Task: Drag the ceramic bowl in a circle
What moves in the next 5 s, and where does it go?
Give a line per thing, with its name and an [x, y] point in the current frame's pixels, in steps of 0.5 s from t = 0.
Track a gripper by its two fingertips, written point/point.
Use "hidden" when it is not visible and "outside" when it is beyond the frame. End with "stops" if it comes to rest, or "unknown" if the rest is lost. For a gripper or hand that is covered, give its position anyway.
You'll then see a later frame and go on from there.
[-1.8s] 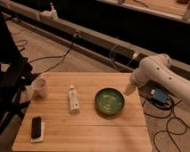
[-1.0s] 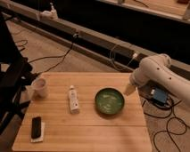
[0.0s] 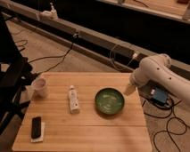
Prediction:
green ceramic bowl: [110, 101] [110, 101] [110, 101] [110, 101] [110, 101] [110, 101] [110, 101] [110, 101] [114, 98] [116, 96] [108, 98]
robot's right gripper: [126, 94]/[131, 79] [125, 96]/[129, 81] [119, 105]/[120, 89] [115, 115]/[114, 98] [115, 115]/[114, 98] [112, 118]/[110, 102] [110, 118]/[109, 107] [110, 113]/[110, 112] [115, 113]/[115, 112] [118, 105]/[118, 104] [106, 98]/[105, 97]

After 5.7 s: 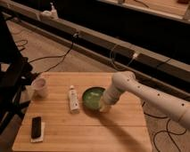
green ceramic bowl: [96, 99] [112, 97] [111, 93] [100, 94] [102, 98] [115, 95] [116, 94] [110, 100] [108, 103] [119, 97] [112, 93]
robot's right gripper: [101, 110]/[101, 109] [117, 111]/[117, 110] [113, 102]/[112, 101] [101, 104]/[100, 103] [107, 113]/[107, 112] [120, 109]/[120, 108] [111, 101]/[111, 100] [101, 108]/[101, 107] [113, 117]/[113, 116] [122, 109]/[122, 108] [112, 102]/[112, 101]

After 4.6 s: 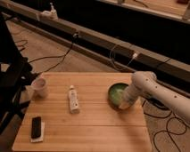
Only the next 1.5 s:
green ceramic bowl: [122, 96] [109, 93] [102, 99] [104, 103]
robot's right gripper: [121, 107]/[121, 106] [109, 102]/[109, 101] [104, 112]/[103, 111] [112, 115]/[112, 114]

